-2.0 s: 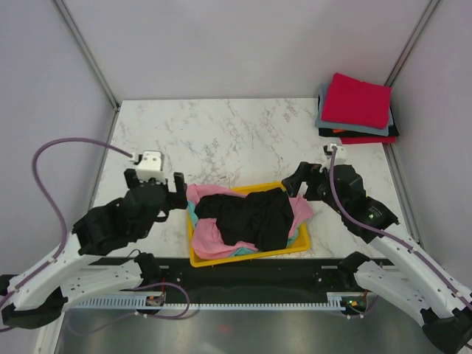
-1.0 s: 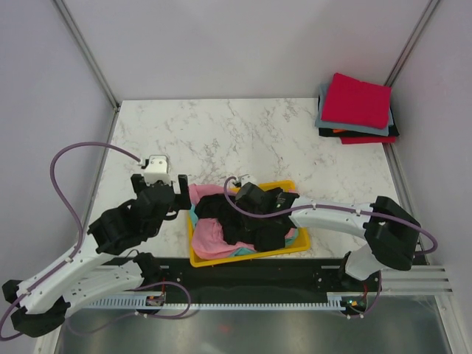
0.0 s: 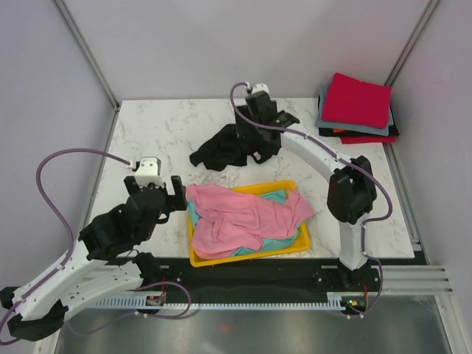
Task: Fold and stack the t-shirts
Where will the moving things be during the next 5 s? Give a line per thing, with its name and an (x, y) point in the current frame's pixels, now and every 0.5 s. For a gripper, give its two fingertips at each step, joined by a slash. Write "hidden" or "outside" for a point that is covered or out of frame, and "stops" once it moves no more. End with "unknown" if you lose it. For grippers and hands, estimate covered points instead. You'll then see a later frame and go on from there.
yellow plastic bin: (249, 223) (249, 222) (252, 204) (296, 190) (296, 190) (308, 180) (343, 167) (371, 178) (374, 182) stops
pink t-shirt: (243, 220) (243, 218) (249, 197) (302, 181) (302, 181) (312, 172) (342, 161) (365, 170) (366, 175) stops
teal t-shirt: (249, 225) (249, 224) (253, 206) (300, 190) (300, 190) (311, 180) (344, 167) (369, 177) (371, 181) stops
robot's left gripper: (155, 187)/(184, 187) (158, 188)/(187, 187) (159, 188)/(187, 188) (163, 188)/(191, 188) (162, 188)/(190, 189) (160, 188)/(189, 188) (169, 187)/(197, 188) (178, 182)/(206, 185) (182, 173)/(209, 173) (191, 155)/(214, 152) (192, 167)/(208, 164)
robot's right gripper: (241, 129)/(265, 125) (284, 179)/(309, 181) (306, 195)/(308, 196) (339, 191)/(360, 208) (261, 150)/(286, 154) (250, 158)/(265, 158) (301, 162)/(302, 162) (319, 184)/(320, 184) (329, 191)/(346, 204) (311, 167)/(333, 177) (289, 166)/(313, 171)

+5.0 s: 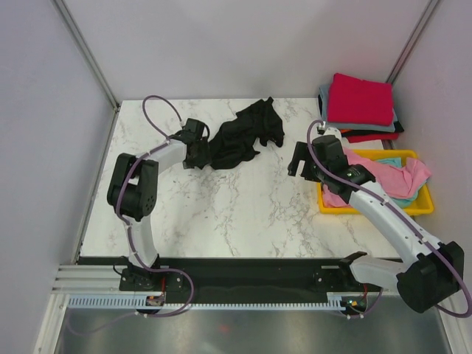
black t-shirt: (241, 136) (220, 140) (189, 145) (192, 165) (192, 165) (212, 178) (239, 193) stops
robot's left gripper: (194, 166)/(208, 163) (201, 140)/(201, 140) (158, 111)/(158, 111) (164, 178)/(164, 178) (164, 191)/(164, 191) (166, 191)/(166, 191) (170, 191)/(170, 191) stops
robot's right gripper: (289, 167)/(313, 172) (290, 170)/(314, 174) (280, 163)/(303, 166) (229, 168)/(249, 166) (202, 168)/(220, 162) (250, 194)/(271, 193) (252, 183)/(274, 181) (238, 178)/(255, 175) (245, 175)/(246, 175) (250, 170)/(250, 170) (252, 179)/(257, 178)

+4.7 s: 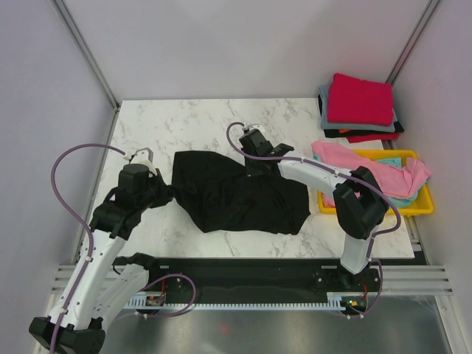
black t-shirt: (240, 193) (240, 193) (240, 193) (235, 173) (230, 176) (225, 197) (211, 178) (204, 184) (204, 184) (209, 176) (215, 167)
robot's left gripper: (171, 190)/(171, 190) (171, 190)/(171, 190) (171, 190)/(171, 190) (149, 167)/(149, 167) (55, 152)/(55, 152) (104, 87)/(104, 87) (134, 110)/(158, 111) (128, 123)/(152, 118) (143, 150)/(163, 143) (150, 145)/(168, 137) (162, 133)/(180, 125)
robot's right gripper: (251, 170)/(251, 170) (253, 182)/(258, 181) (257, 184)/(257, 184) (282, 142)/(282, 142) (378, 141)/(378, 141) (298, 47)/(298, 47) (248, 92)/(268, 87) (253, 95)/(274, 94) (228, 139)/(245, 140) (245, 120)/(260, 124) (255, 115)/(269, 119)

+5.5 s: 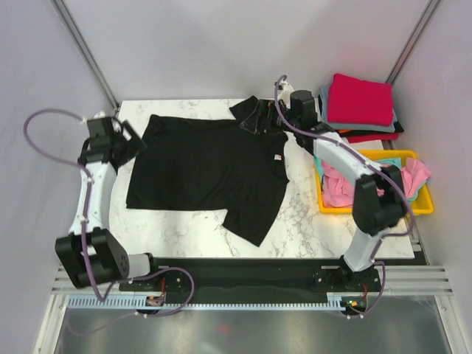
black t-shirt: (215, 167) (215, 167) (215, 167) (215, 167) (215, 167) (215, 167) (215, 167) (215, 165) (214, 159) (214, 154) (215, 150)
robot's left gripper: (125, 161)/(144, 147) (130, 219)/(139, 201) (128, 213)/(134, 200) (132, 202)/(132, 202) (135, 202)/(135, 202) (139, 201)/(139, 201) (140, 200)/(140, 200) (141, 195)/(141, 195) (133, 181)/(133, 181) (131, 169)/(131, 169) (138, 161)/(138, 161)
robot's right gripper: (243, 126)/(259, 125) (251, 191)/(267, 192) (250, 188)/(265, 187) (260, 195)/(278, 194) (255, 239)/(275, 236) (246, 246)/(257, 245) (252, 242)/(252, 242) (266, 231)/(266, 231) (270, 203)/(270, 203) (277, 166)/(277, 166) (273, 145)/(273, 145)

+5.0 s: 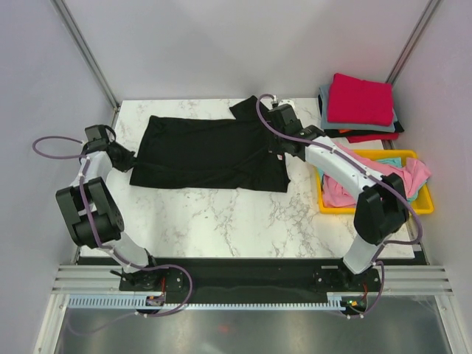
black t-shirt: (215, 150) (215, 148) (215, 148) (215, 148) (215, 148) (217, 150) (223, 161) (225, 169) stops
robot's left gripper: (138, 162)/(138, 162) (135, 156)/(135, 156) (130, 149)/(141, 137) (142, 193)/(152, 179) (138, 191)/(146, 176) (141, 178)/(141, 178) (137, 186)/(139, 183) (140, 191)/(151, 178) (145, 188)/(157, 178) (149, 187)/(161, 178) (149, 187)/(161, 178)
robot's right gripper: (273, 145)/(273, 145) (271, 139)/(271, 139) (267, 124)/(285, 125) (272, 173)/(290, 178) (278, 180)/(286, 182) (285, 183)/(285, 183) (298, 190)/(300, 190) (286, 185)/(302, 187) (259, 178)/(272, 179) (255, 177)/(265, 178) (236, 160)/(247, 160)

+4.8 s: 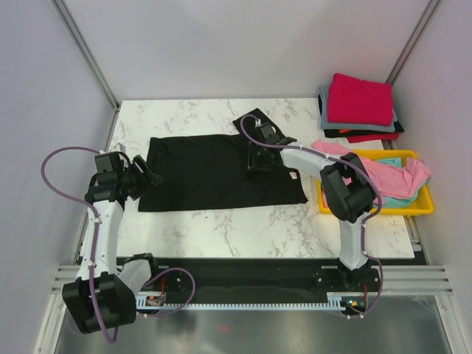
robot's left gripper: (149, 187)/(161, 178) (151, 187)/(163, 178) (153, 188)/(166, 179) (159, 189)/(171, 181) (158, 189)/(171, 181) (147, 152)/(160, 144) (149, 151)/(160, 145) (148, 143)/(158, 137) (155, 139)/(156, 139) (157, 139)/(157, 139) (153, 135)/(153, 135)
robot's right gripper: (248, 169)/(258, 170) (232, 142)/(247, 141) (255, 107)/(270, 108) (253, 108)/(264, 109) (256, 112)/(256, 112) (262, 114)/(262, 114) (262, 114)/(262, 114) (260, 113)/(260, 113) (260, 113)/(260, 113) (259, 111)/(259, 111) (264, 108)/(264, 108)

